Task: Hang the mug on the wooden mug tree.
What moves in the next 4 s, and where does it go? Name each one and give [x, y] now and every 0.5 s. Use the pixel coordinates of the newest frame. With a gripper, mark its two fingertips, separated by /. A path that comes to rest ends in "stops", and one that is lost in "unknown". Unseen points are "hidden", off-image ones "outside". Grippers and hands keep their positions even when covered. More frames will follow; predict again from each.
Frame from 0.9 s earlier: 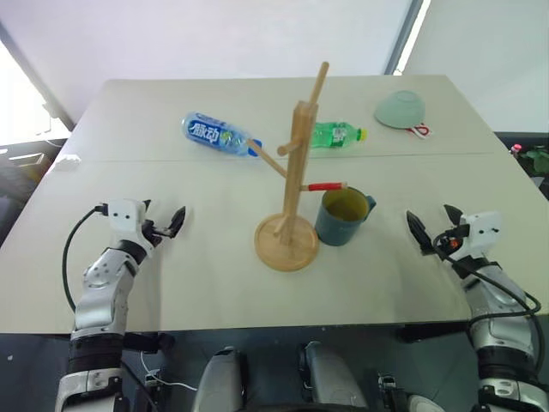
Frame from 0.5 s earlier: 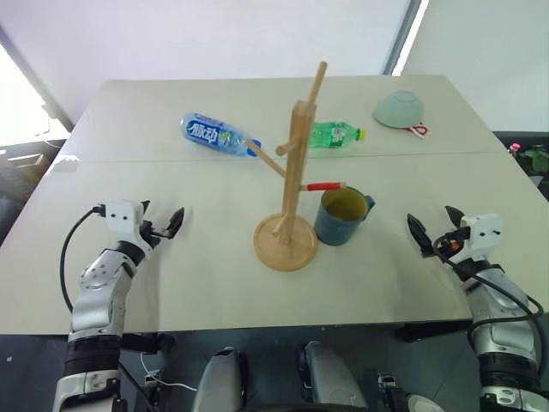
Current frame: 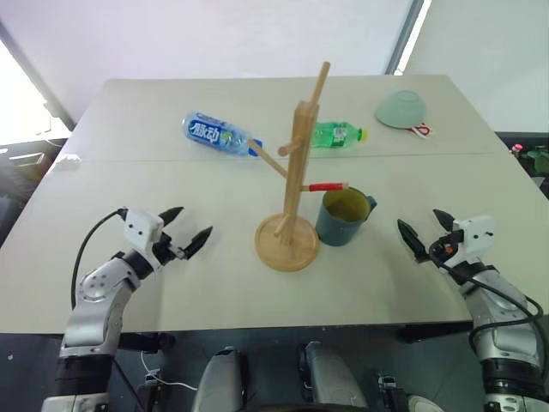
blue-grey mug with olive interior: [343, 216] [343, 216] [343, 216] [343, 216] [350, 219] [357, 231] [347, 226] [332, 226] [313, 228]
left gripper: [184, 207]/[213, 226] [243, 245]/[256, 287] [243, 249]/[257, 290] [243, 248]/[259, 290] [247, 240]/[263, 282] [252, 234]/[266, 276] [255, 218]/[268, 261] [255, 196]/[269, 244] [257, 191]/[272, 241]
right gripper: [397, 219]/[432, 209] [373, 216]/[402, 200] [363, 214]/[389, 197] [353, 212]/[375, 195] [362, 215]/[371, 206] [366, 208]/[368, 201] [355, 189]/[356, 181] [339, 188]/[340, 179] [319, 198]/[330, 159]

